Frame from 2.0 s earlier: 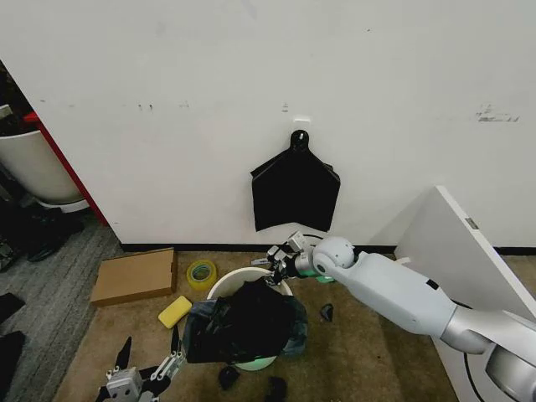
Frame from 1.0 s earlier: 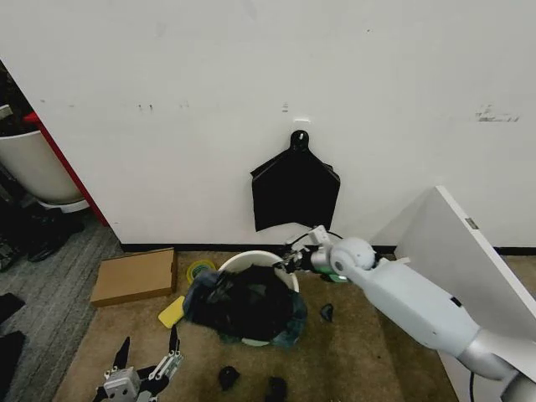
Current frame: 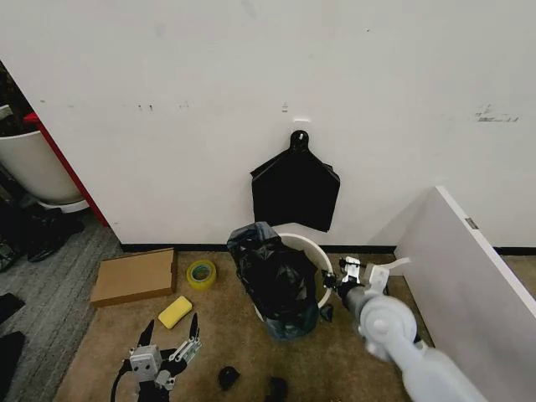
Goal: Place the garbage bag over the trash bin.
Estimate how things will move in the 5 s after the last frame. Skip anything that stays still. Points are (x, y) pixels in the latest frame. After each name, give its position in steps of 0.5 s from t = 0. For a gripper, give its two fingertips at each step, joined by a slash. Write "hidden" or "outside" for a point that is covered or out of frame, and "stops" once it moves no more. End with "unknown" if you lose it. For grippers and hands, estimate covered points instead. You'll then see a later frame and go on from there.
pale green trash bin: (290, 281) (290, 296) (286, 297) stops
black garbage bag: (275, 279) (276, 295) (273, 294) stops
robot's left gripper: (155, 321)/(194, 314) (154, 320)/(193, 315) (154, 322)/(194, 317) (157, 320)/(196, 316) (186, 295)/(224, 299) (197, 299)/(232, 300) (226, 294)/(258, 292) (242, 295)/(272, 289) (238, 294)/(266, 287) (247, 297)/(259, 294) (249, 294)/(249, 294)
robot's right gripper: (325, 269)/(324, 269) (327, 289)/(326, 289) (321, 293)/(319, 292) (334, 294)/(317, 287) (369, 278)/(340, 268) (356, 275)/(325, 271) (368, 278)/(335, 273) (367, 279)/(334, 275) (365, 281)/(333, 277) stops

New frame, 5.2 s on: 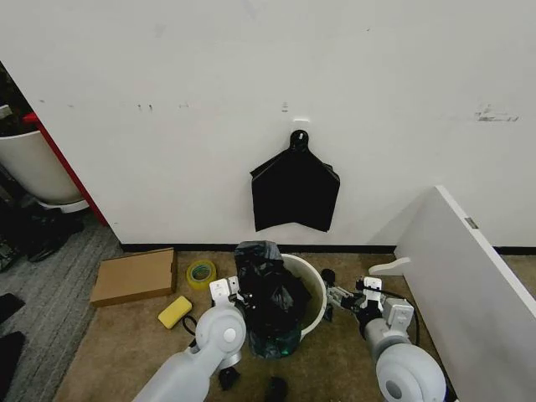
pale green trash bin: (282, 300) (266, 291) (278, 293) (279, 296) (281, 298) (282, 300) (282, 301) (283, 301) (284, 303) (284, 306) (282, 297)
black garbage bag: (271, 299) (250, 290) (262, 290) (263, 291) (264, 293) (265, 293) (266, 290) (268, 288) (274, 284) (282, 283) (279, 279)
robot's left gripper: (246, 294)/(247, 294) (226, 282)/(227, 282) (238, 274)/(239, 274) (241, 277)/(242, 277) (239, 276)/(240, 276) (241, 279)/(241, 279) (242, 278)/(243, 278) (241, 277)/(242, 277) stops
robot's right gripper: (362, 283)/(330, 278) (360, 255)/(330, 250) (339, 256)/(311, 256) (303, 272)/(273, 279) (303, 276)/(274, 282) (290, 276)/(274, 278) (282, 278)/(281, 278) (304, 259)/(303, 259) (335, 243)/(335, 243) (352, 256)/(352, 256) (351, 251)/(347, 250)

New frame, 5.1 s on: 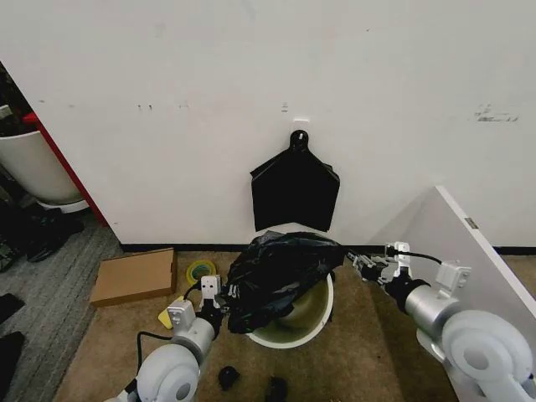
pale green trash bin: (281, 296) (283, 291) (284, 286) (285, 288) (286, 290) (281, 281) (275, 274) stops
black garbage bag: (279, 278) (280, 273) (281, 269) (282, 271) (283, 272) (280, 271) (275, 273) (273, 275) stops
robot's left gripper: (240, 273)/(240, 273) (235, 270)/(236, 270) (244, 270)/(244, 270) (244, 272)/(244, 272) (244, 272)/(245, 272) (240, 267)/(240, 267) (233, 264)/(233, 264) stops
robot's right gripper: (355, 248)/(347, 247) (346, 271)/(323, 266) (317, 298)/(289, 291) (305, 299)/(287, 295) (295, 299)/(291, 299) (302, 302)/(302, 302) (316, 324)/(316, 324) (323, 334)/(323, 334) (328, 320)/(325, 319) (317, 310)/(299, 308) (308, 320)/(299, 319)

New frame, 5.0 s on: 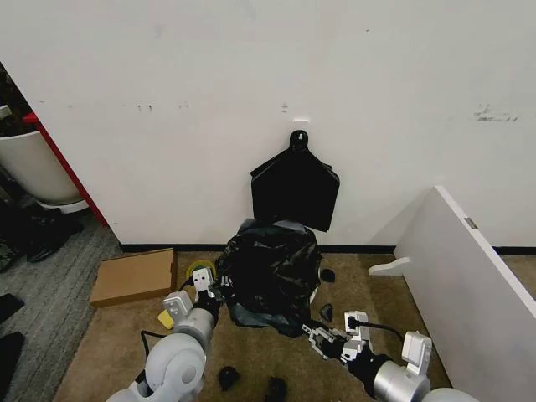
pale green trash bin: (271, 274) (271, 273) (272, 273) (274, 274) (271, 276) (268, 279) (276, 289) (283, 298) (285, 301) (287, 305) (291, 316)
black garbage bag: (270, 276) (270, 278) (271, 281) (271, 285) (268, 286) (266, 287) (273, 296) (281, 305) (283, 306) (287, 307) (294, 314)
robot's left gripper: (231, 267)/(231, 267) (231, 267)/(232, 266) (231, 265)/(231, 265) (234, 268)/(234, 268) (231, 271)/(232, 270) (231, 274)/(232, 274) (240, 278)/(240, 278) (244, 281)/(244, 281) (246, 283)/(246, 283) (245, 285)/(245, 285) (253, 289)/(253, 289)
robot's right gripper: (308, 320)/(299, 319) (305, 325)/(305, 325) (312, 338)/(312, 338) (329, 323)/(329, 323) (340, 313)/(337, 313) (350, 271)/(328, 275) (329, 273)/(299, 285) (310, 273)/(298, 278) (305, 274)/(305, 274) (331, 250)/(331, 250) (347, 251)/(346, 251)

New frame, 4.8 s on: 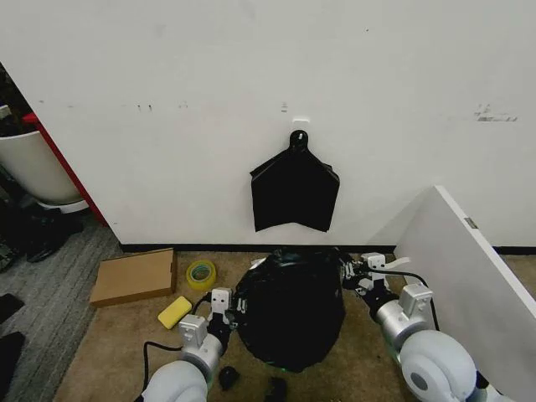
pale green trash bin: (288, 309) (296, 327) (284, 292) (279, 285) (280, 288) (292, 294) (305, 307) (307, 309) (305, 316) (306, 319) (308, 320)
black garbage bag: (291, 307) (297, 324) (287, 290) (283, 285) (283, 288) (294, 294) (307, 307) (311, 309) (308, 316) (312, 319) (315, 321)
robot's left gripper: (247, 285)/(247, 285) (257, 289)/(257, 289) (247, 273)/(248, 273) (239, 268)/(239, 268) (235, 273)/(235, 273) (250, 277)/(250, 276) (265, 284)/(266, 284) (267, 286)/(267, 286) (263, 289)/(264, 289) stops
robot's right gripper: (340, 250)/(340, 250) (351, 266)/(351, 266) (354, 281)/(354, 281) (362, 271)/(352, 271) (385, 270)/(358, 263) (340, 276)/(323, 276) (305, 295)/(305, 295) (296, 297)/(296, 298) (295, 303)/(295, 303) (298, 303)/(298, 303) (289, 304)/(289, 304)

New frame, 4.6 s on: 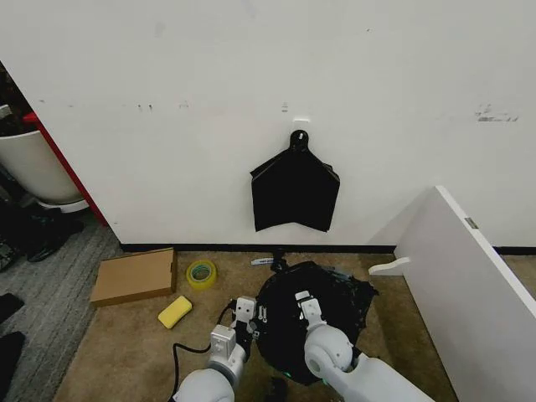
pale green trash bin: (307, 320) (308, 320) (311, 320) (300, 310) (290, 300) (268, 296) (265, 298) stops
black garbage bag: (312, 320) (315, 321) (318, 322) (306, 311) (293, 301) (271, 295) (268, 295) stops
robot's left gripper: (266, 292)/(267, 292) (268, 292)/(269, 292) (271, 291)/(271, 292) (273, 292)/(273, 292) (259, 291)/(260, 291) (231, 293)/(231, 292) (230, 294)/(232, 293) (222, 299)/(238, 291) (214, 282)/(244, 278) (184, 296)/(222, 297) (171, 279)/(216, 280)
robot's right gripper: (300, 304)/(300, 304) (288, 304)/(288, 305) (298, 305)/(298, 305) (293, 309)/(293, 309) (282, 303)/(279, 304) (321, 257)/(298, 262) (355, 260)/(318, 265) (353, 263)/(317, 266) (360, 259)/(324, 261) (394, 277)/(353, 279) (396, 285)/(354, 286)

